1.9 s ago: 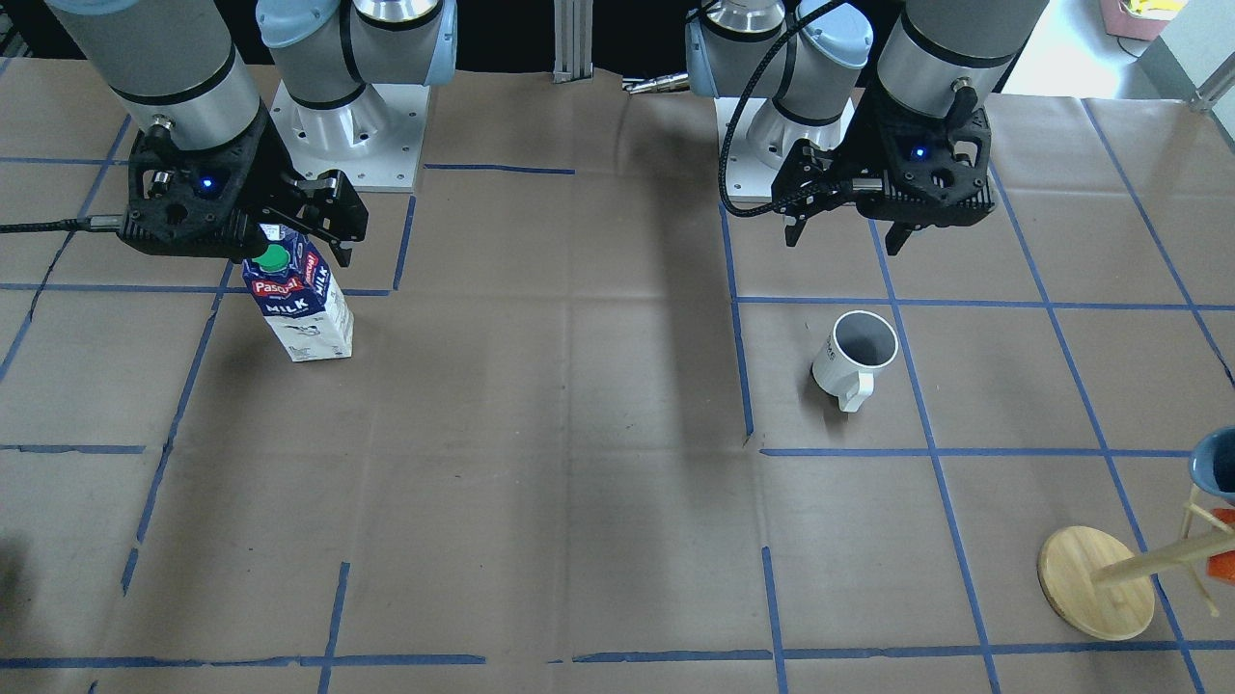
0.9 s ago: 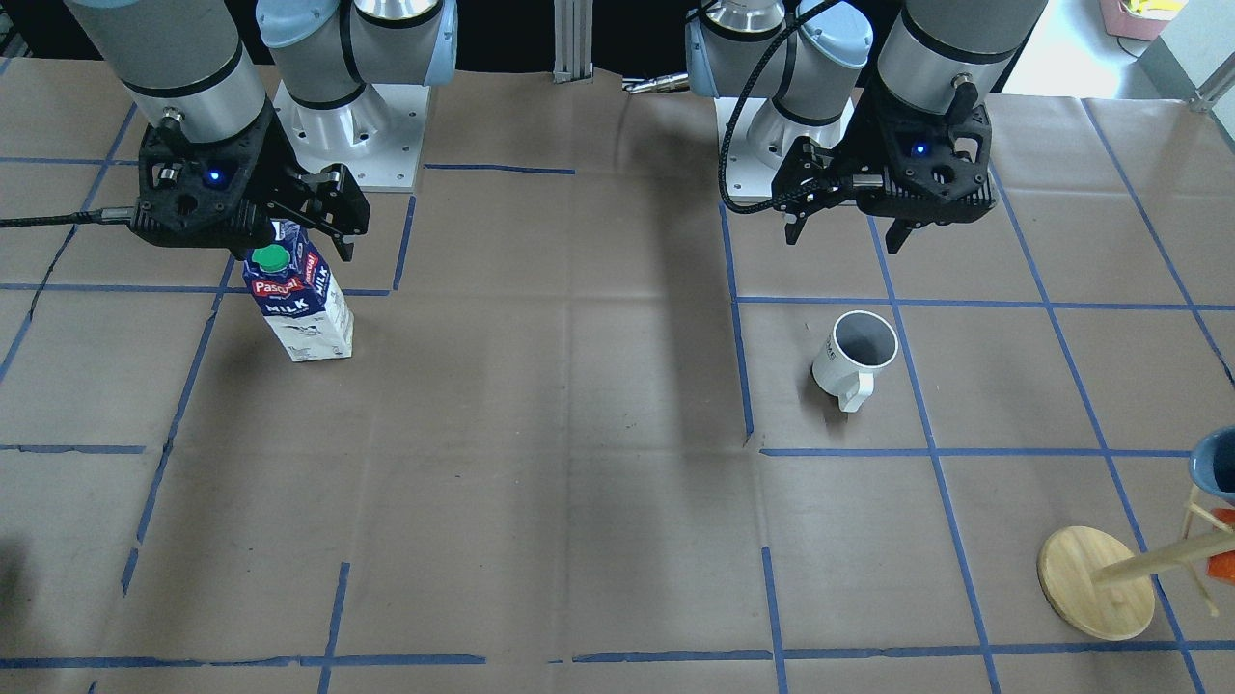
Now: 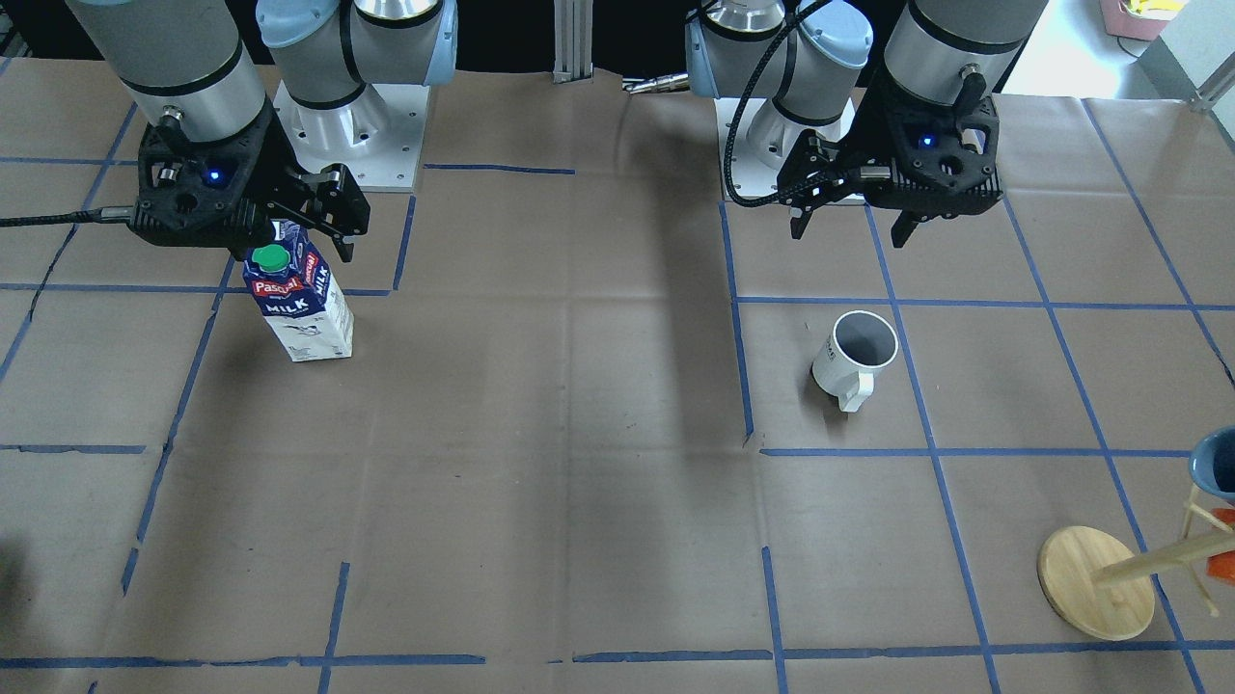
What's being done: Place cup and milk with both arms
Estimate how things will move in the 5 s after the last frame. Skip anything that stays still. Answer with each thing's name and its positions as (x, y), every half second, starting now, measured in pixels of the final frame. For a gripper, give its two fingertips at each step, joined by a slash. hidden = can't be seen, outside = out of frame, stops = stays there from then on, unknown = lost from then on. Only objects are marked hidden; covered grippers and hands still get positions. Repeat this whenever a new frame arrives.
white mug: (855, 359) (855, 359) (855, 359) (855, 359) (854, 359) (853, 360) (855, 379) (857, 398) (840, 423) (727, 476) (654, 514)
robot's left gripper: (890, 243)/(799, 235) (894, 282)/(807, 270) (933, 328)/(859, 317) (936, 330)/(869, 322) (926, 344)/(864, 336) (915, 359)/(859, 352) (900, 360)/(863, 356) (891, 361)/(889, 361) (879, 423)/(876, 423) (752, 487)/(749, 486) (677, 530)/(675, 529)

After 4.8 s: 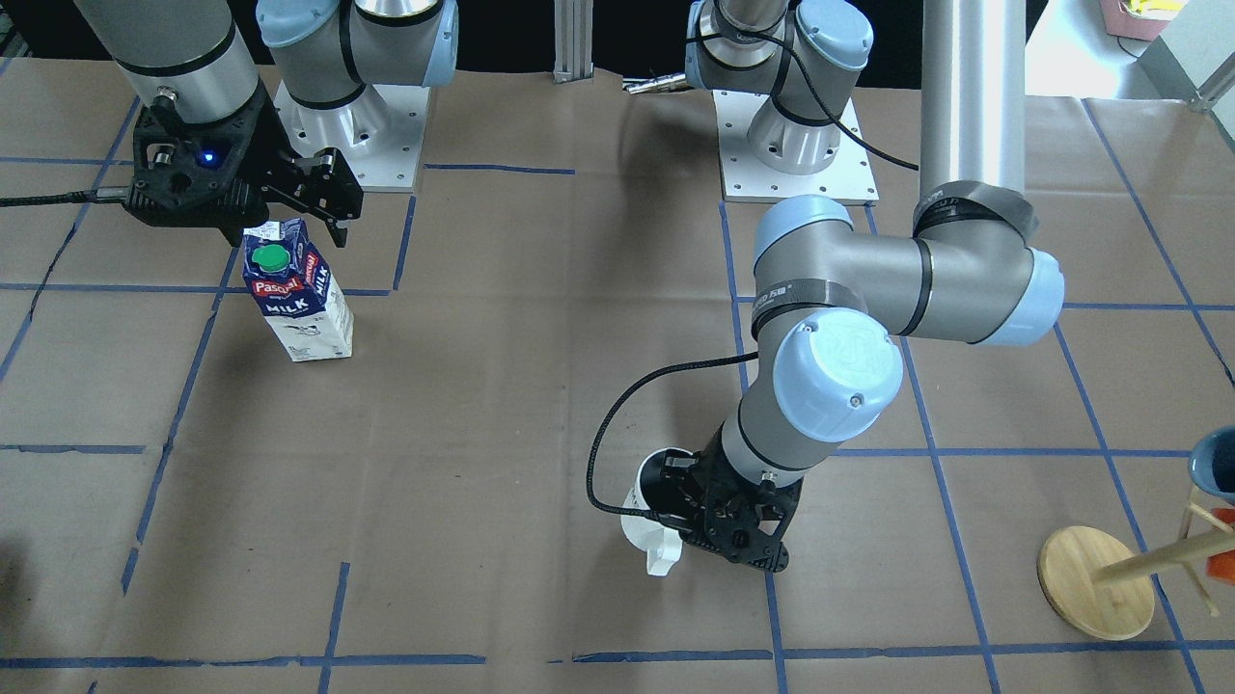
white mug: (662, 507) (643, 524) (625, 541) (613, 551) stops
robot's left gripper: (703, 510)/(700, 508) (662, 546)/(659, 545) (656, 548)/(653, 548) (652, 548)/(649, 547) (650, 548)/(647, 547) (661, 549)/(644, 545) (687, 541)/(626, 527) (731, 478)/(646, 460) (794, 338)/(701, 322) (855, 206)/(764, 196) (856, 178)/(772, 172)
robot's right gripper: (339, 242)/(243, 240) (338, 241)/(243, 239) (339, 241)/(243, 239) (340, 241)/(244, 239) (339, 241)/(243, 239) (337, 241)/(241, 239) (309, 241)/(212, 242) (288, 228)/(192, 231) (275, 210)/(182, 215) (295, 216)/(209, 222) (312, 241)/(230, 251)

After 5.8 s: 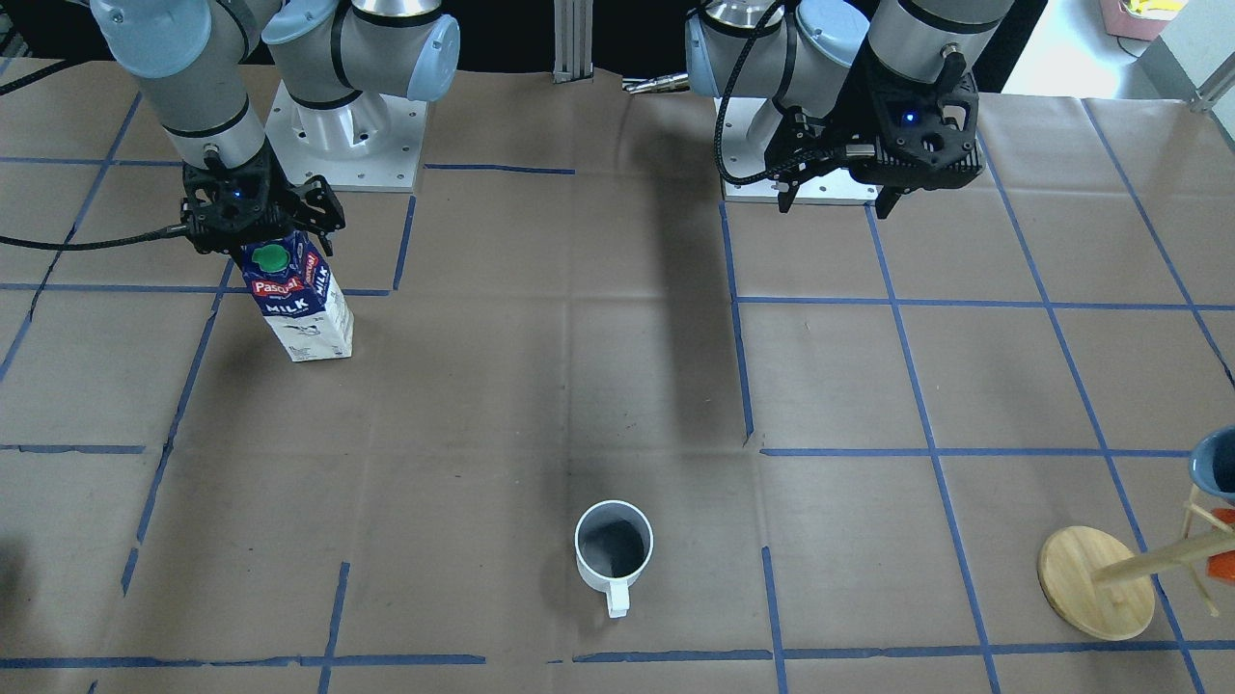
blue and white milk carton with green cap: (297, 295) (298, 297) (291, 298) (260, 295) (291, 336) (378, 418) (466, 501) (510, 535) (527, 539) stops
robot's right gripper: (325, 253)/(249, 266) (316, 267)/(259, 275) (300, 273)/(252, 277) (268, 266)/(214, 269) (242, 267)/(186, 268) (295, 356)/(233, 357) (464, 488)/(406, 490) (538, 532)/(484, 536) (551, 548)/(498, 553) (561, 540)/(468, 548) (521, 479)/(419, 488)

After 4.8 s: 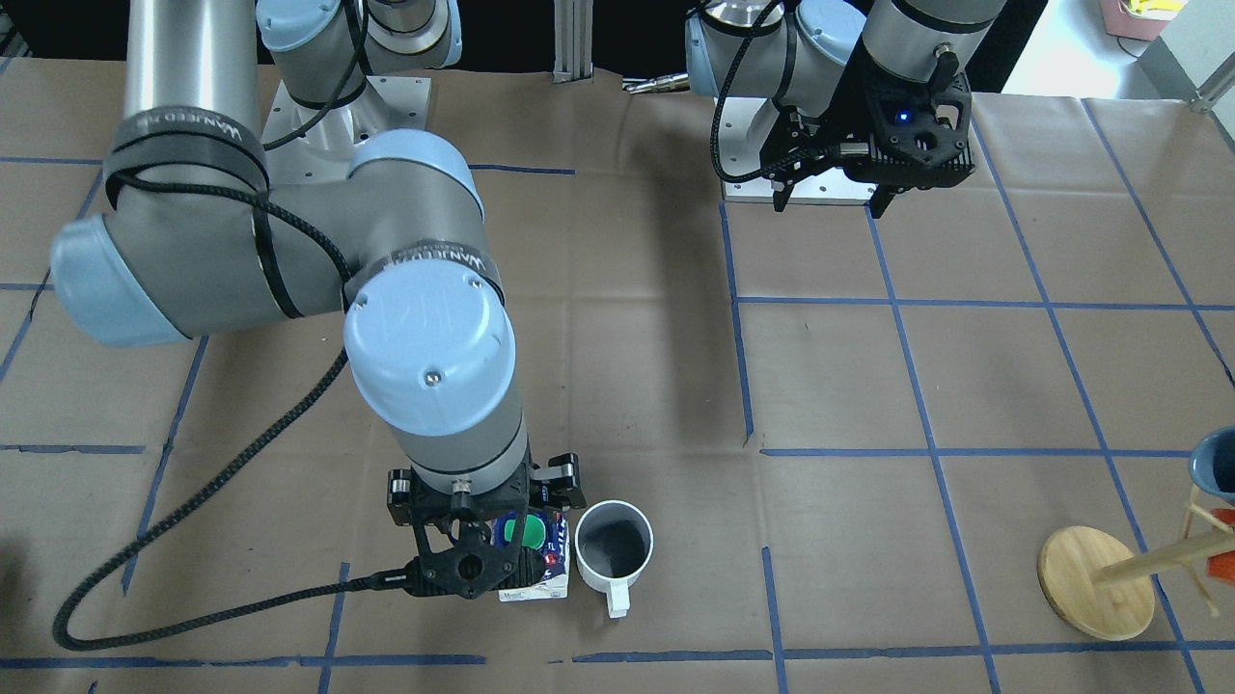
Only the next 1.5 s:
robot's right gripper: (546, 515)/(448, 522) (455, 416)/(350, 427) (354, 288)/(250, 293) (357, 230)/(261, 232)

